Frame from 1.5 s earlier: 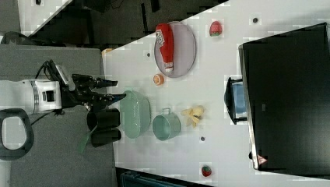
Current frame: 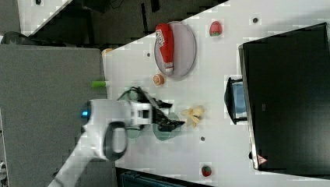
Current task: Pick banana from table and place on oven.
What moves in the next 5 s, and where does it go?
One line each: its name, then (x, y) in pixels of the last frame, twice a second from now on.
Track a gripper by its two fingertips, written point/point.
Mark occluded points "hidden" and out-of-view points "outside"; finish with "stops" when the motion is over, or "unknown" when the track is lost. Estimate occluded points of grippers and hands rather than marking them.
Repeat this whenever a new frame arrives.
peeled yellow toy banana: (194, 114) (194, 114) (189, 115) (181, 115) (174, 115) (159, 113) (140, 111) (170, 108) (215, 105) (261, 103) (273, 102)
black two-finger robot gripper: (173, 105)/(185, 122) (180, 103)/(193, 118) (177, 100)/(189, 112) (174, 102)/(185, 111) (172, 105)/(180, 111) (159, 102)/(167, 108) (141, 96)/(151, 105) (164, 92)/(176, 105) (200, 89)/(213, 107) (236, 86)/(250, 109) (187, 88)/(202, 113)

